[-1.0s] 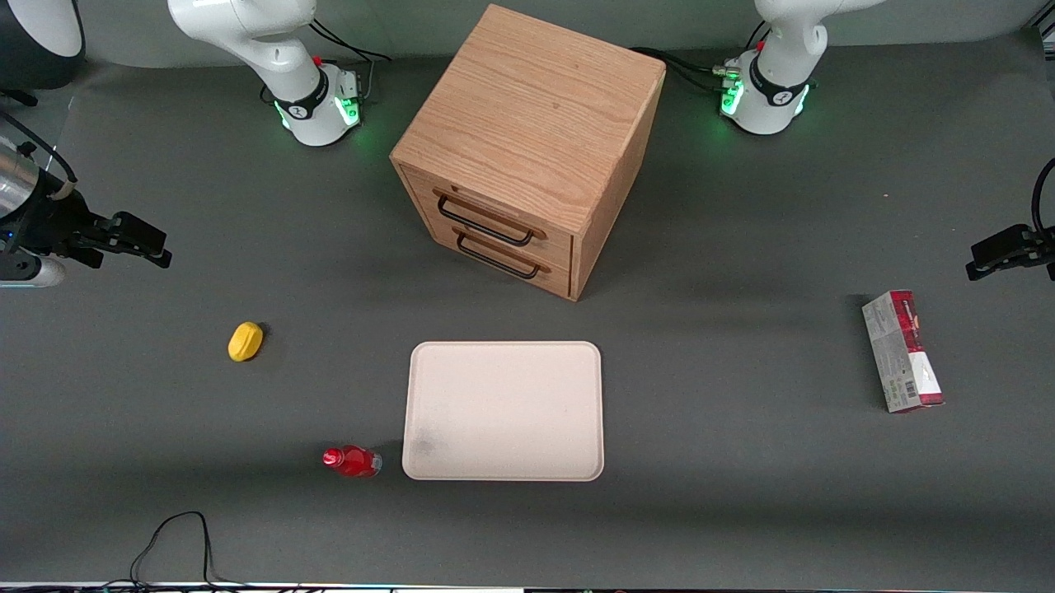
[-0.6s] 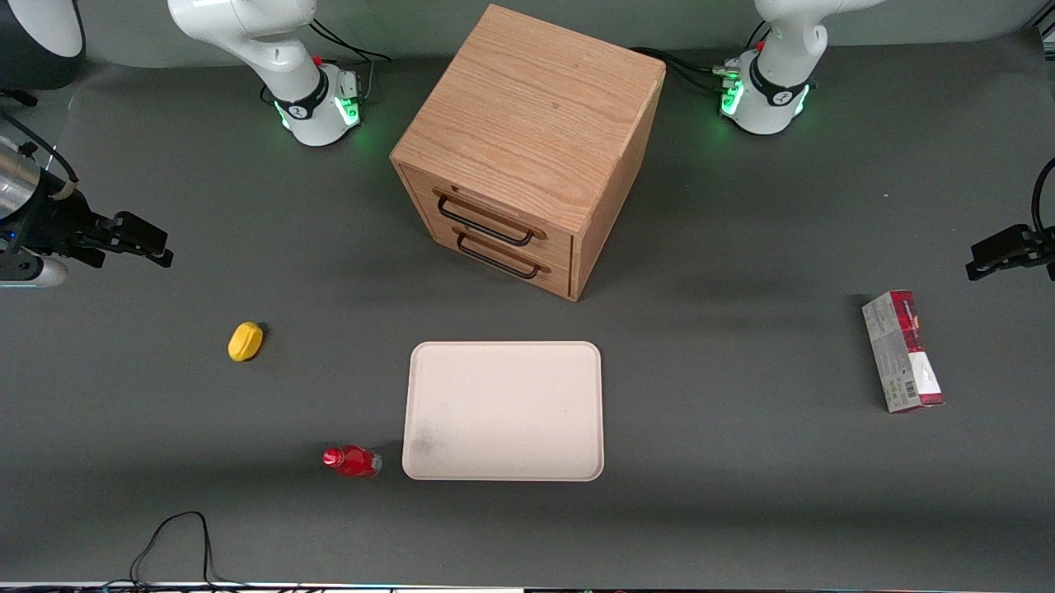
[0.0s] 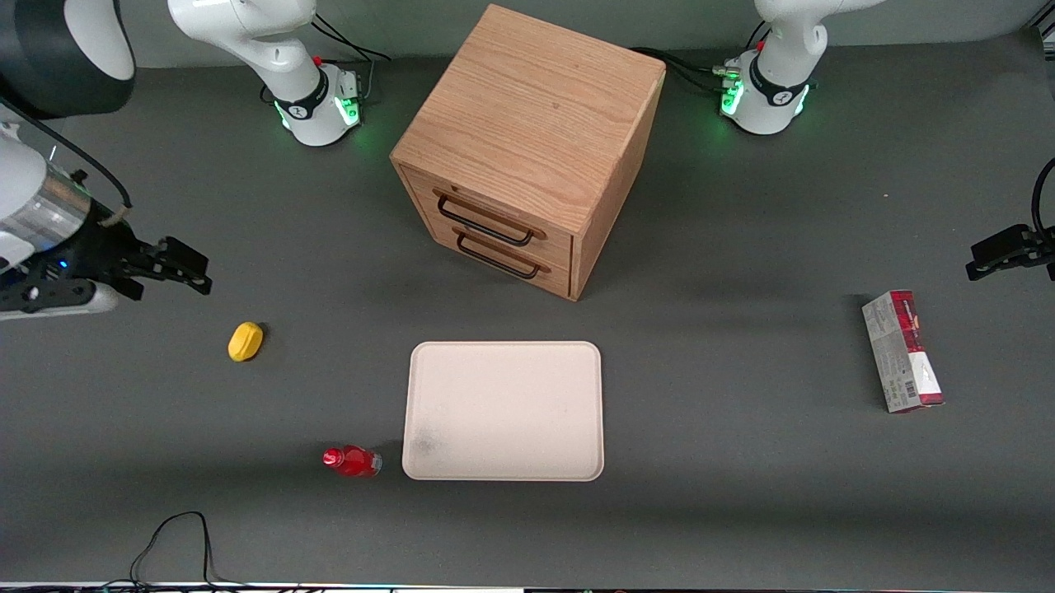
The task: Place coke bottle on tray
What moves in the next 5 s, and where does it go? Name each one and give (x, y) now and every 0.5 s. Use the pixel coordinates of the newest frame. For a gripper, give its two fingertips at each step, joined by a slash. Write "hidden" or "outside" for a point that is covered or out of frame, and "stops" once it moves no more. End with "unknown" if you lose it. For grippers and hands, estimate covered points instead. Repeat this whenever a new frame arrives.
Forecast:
red coke bottle: (354, 461) (354, 461) (354, 461) (354, 461) (354, 461) (357, 461) (316, 437) (331, 407) (388, 410) (420, 421) (420, 427)
gripper: (146, 298)/(209, 292) (204, 380)/(267, 368) (269, 450)/(326, 438) (301, 459)/(353, 448) (314, 466)/(361, 456) (332, 465)/(350, 462) (296, 447)/(316, 444) (276, 398)/(299, 398) (374, 400)/(395, 400) (403, 419)/(421, 419) (397, 428)/(428, 427)

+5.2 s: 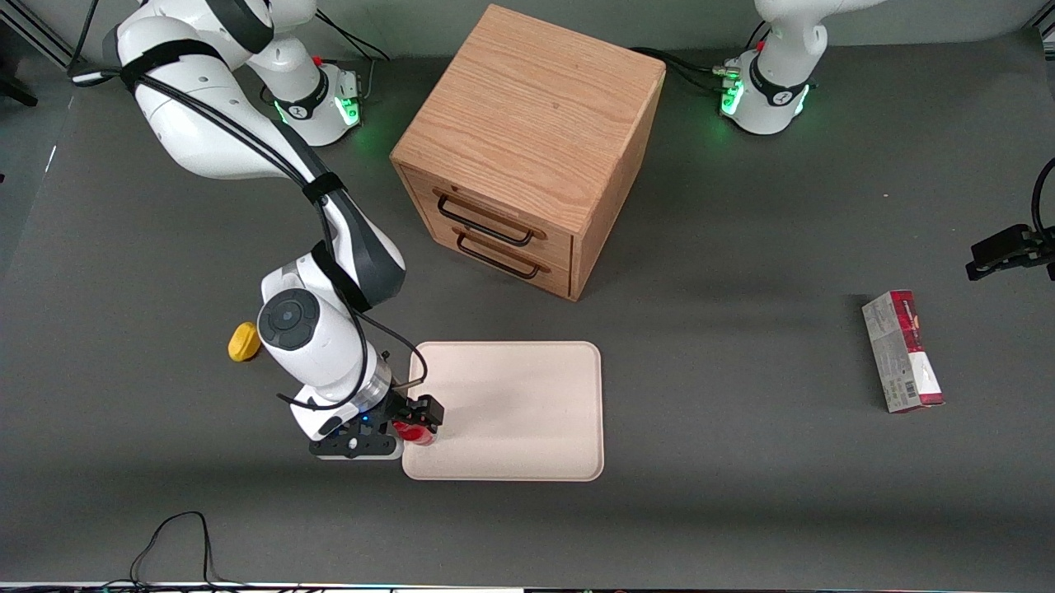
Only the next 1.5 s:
gripper: (389, 430)/(433, 429) (330, 419)/(387, 416) (181, 332)/(244, 326) (110, 250)/(172, 248)

